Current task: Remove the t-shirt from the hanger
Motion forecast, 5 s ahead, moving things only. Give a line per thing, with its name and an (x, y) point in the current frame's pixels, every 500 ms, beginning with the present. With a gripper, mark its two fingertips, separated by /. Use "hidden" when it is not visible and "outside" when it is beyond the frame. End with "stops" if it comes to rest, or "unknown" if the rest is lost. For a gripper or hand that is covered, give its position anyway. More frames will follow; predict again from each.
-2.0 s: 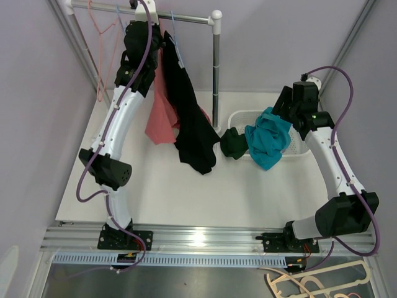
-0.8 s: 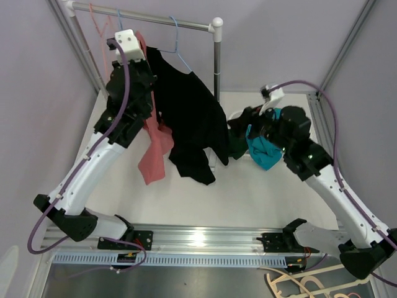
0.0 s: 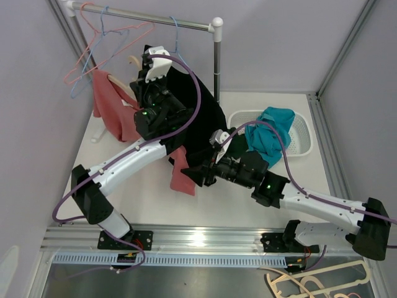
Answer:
red t-shirt: (140, 124) (138, 123) (152, 139) (159, 133) (175, 145) (166, 142) (176, 153) (185, 162) (206, 144) (239, 109) (275, 95)
black t-shirt: (192, 118) (192, 118) (197, 124) (198, 124) (196, 122) (194, 123) (191, 122) (192, 116) (195, 115) (198, 115) (201, 116)
beige hanger: (135, 95) (133, 96) (132, 96) (130, 82) (133, 90) (118, 145) (100, 188) (93, 195) (112, 176) (118, 164) (125, 150)
blue wire hanger: (176, 66) (176, 65) (178, 68) (179, 67) (179, 67) (179, 67) (180, 66) (179, 65) (181, 64) (186, 62) (187, 62)
robot's left gripper: (133, 83)/(133, 83) (131, 84)/(131, 84) (123, 75)/(123, 75) (110, 53)/(110, 53) (123, 51)/(123, 51) (120, 104)/(120, 104) (114, 150)/(114, 150) (87, 154)/(87, 154) (116, 135)/(116, 135) (121, 122)/(121, 122) (121, 112)/(121, 112)
robot's right gripper: (181, 169)/(189, 156) (175, 166)/(175, 166) (215, 176)/(215, 176) (228, 176)/(228, 176) (223, 179)/(223, 179) (204, 147)/(204, 147) (213, 123)/(213, 123) (235, 144)/(235, 144) (249, 97)/(249, 97) (271, 4)/(271, 4) outside

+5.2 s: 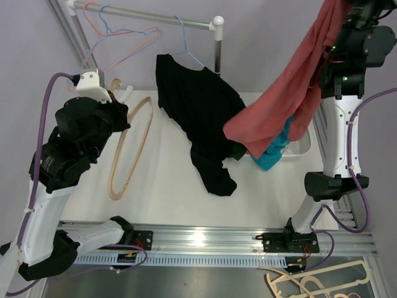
red t-shirt: (292, 92) (280, 124) (281, 139) (283, 144) stops
beige hanger: (129, 143) (129, 115) (129, 92) (131, 84) (134, 72) (138, 71) (138, 69) (144, 59) (144, 60) hidden (142, 58)
robot's left gripper: (125, 106)/(125, 106) (121, 76)/(121, 76) (124, 57)/(124, 57) (128, 50)/(128, 50) (136, 40)/(136, 40) (141, 41)/(141, 41) (131, 35)/(131, 35) (142, 31)/(142, 31) (114, 27)/(142, 25) (137, 27)/(169, 24) (174, 48)/(201, 47)
robot's right gripper: outside (283, 75)/(283, 75) (249, 141)/(249, 141) (265, 135)/(265, 135) (274, 128)/(275, 128) (267, 130)/(286, 137) (269, 126)/(289, 134) (273, 120)/(294, 129) (275, 119)/(295, 128) (263, 110)/(282, 118) (216, 114)/(220, 114)

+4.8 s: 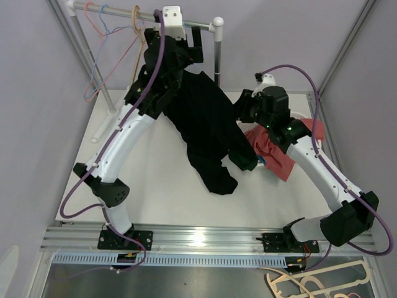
black t-shirt: (205, 118) (199, 129) (200, 131) (199, 130) (197, 130) (188, 135) (186, 156) (183, 160) (185, 159) (196, 172) (207, 169)
blue wire hanger: (185, 63) hidden (186, 64) (188, 68) (189, 72) hidden hidden hidden hidden hidden (166, 91)
robot's left gripper: (167, 41)/(196, 40) (176, 49)/(197, 49) (187, 50)/(187, 50) (186, 53)/(192, 53) (187, 49)/(187, 49) (166, 47)/(166, 47) (163, 94)/(163, 94) (164, 91)/(164, 91) (161, 88)/(161, 88) (152, 83)/(152, 83) (158, 66)/(158, 66)
robot's right gripper: (230, 108)/(235, 109) (202, 121)/(206, 121) (202, 121)/(206, 120) (202, 119)/(206, 119) (200, 120)/(210, 118) (210, 119)/(229, 115) (207, 176)/(220, 162) (180, 189)/(191, 170) (187, 172)/(187, 172) (222, 183)/(222, 183) (243, 175)/(243, 175)

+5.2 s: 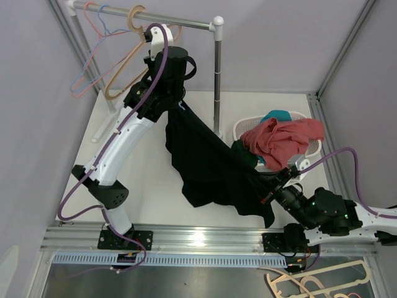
black t-shirt: (212, 168) (225, 160) (223, 165) (217, 162) (237, 128) (267, 92) (280, 109) (261, 135) stops
blue wire hanger: (166, 91) (151, 90) (139, 98) (129, 119) (126, 129) (128, 131) (136, 124) (139, 117) (145, 95) (151, 77) (157, 61)
robot's left gripper: (157, 66)/(157, 66) (145, 60)/(145, 60) (144, 63)/(144, 63) (126, 85)/(126, 85) (121, 110)/(121, 110) (122, 107)/(122, 107) (134, 100)/(134, 100) (134, 92)/(134, 92) (143, 69)/(143, 69) (147, 52)/(147, 52) (156, 36)/(156, 36)
robot's right gripper: (247, 172)/(247, 172) (271, 159)/(271, 159) (246, 143)/(246, 143) (217, 120)/(217, 120) (267, 5)/(267, 5) outside (305, 39)/(305, 39) (285, 126)/(285, 126) (271, 141)/(271, 141) (284, 125)/(285, 125) (279, 126)/(291, 133)

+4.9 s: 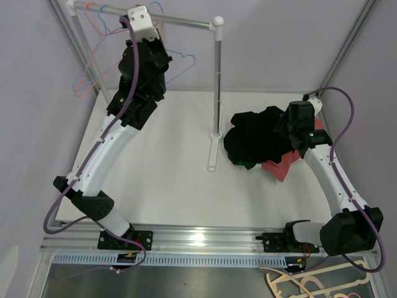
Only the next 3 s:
blue wire hanger: (156, 62) (161, 57) (169, 56) (180, 57) (183, 66) (177, 69) (180, 65)
robot's left gripper: (154, 36)/(154, 36) (156, 26)/(156, 26) (168, 25)/(168, 25) (175, 36)/(177, 36) (164, 31)/(186, 29) (128, 69)/(162, 69) (131, 139)/(156, 144)
robot's right gripper: (279, 126)/(289, 132) (278, 125)/(297, 135) (281, 120)/(301, 130) (280, 120)/(300, 130) (277, 120)/(298, 130) (274, 109)/(297, 117) (273, 135)/(295, 141)

